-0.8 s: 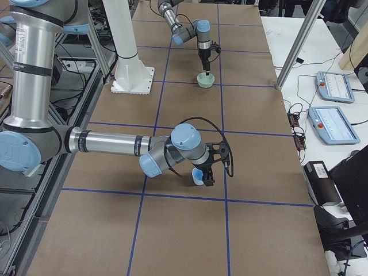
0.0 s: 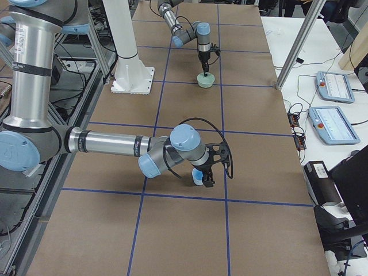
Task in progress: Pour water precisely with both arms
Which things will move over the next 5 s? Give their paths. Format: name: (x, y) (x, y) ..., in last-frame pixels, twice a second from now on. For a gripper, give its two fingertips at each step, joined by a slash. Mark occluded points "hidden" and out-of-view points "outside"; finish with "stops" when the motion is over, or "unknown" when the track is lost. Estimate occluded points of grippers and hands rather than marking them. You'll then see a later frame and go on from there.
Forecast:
pale green bowl: (206, 80) (207, 79) (212, 62) (217, 44) (215, 38) (211, 35) (207, 32) stops
robot's left gripper: (205, 76)/(206, 78) (205, 76)/(205, 76) (214, 61)/(214, 61) (217, 42)/(217, 42) (216, 29)/(216, 29) (209, 30)/(209, 30) (207, 30)/(207, 30) (206, 30)/(205, 30) (206, 28)/(205, 30) (209, 21)/(207, 25) (215, 2)/(213, 7)
robot's right gripper: (211, 162)/(213, 182) (210, 162)/(212, 182) (207, 162)/(208, 182) (203, 168)/(205, 188) (203, 169)/(206, 190) (198, 171)/(200, 192) (195, 175)/(196, 197) stops

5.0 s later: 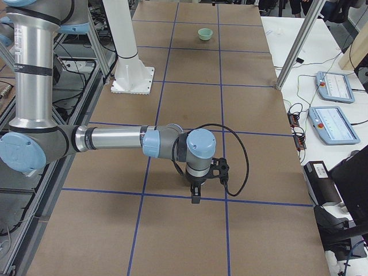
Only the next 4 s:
robot's left gripper: (215, 1)/(213, 7) outside outside outside stops
robot's right gripper: (194, 178)/(195, 199) (196, 175)/(197, 196) (195, 176)/(196, 197) (194, 177)/(194, 198) (192, 179)/(192, 201) (196, 178)/(195, 199) (198, 179)/(199, 199) (200, 175)/(200, 196) (201, 173)/(200, 194)

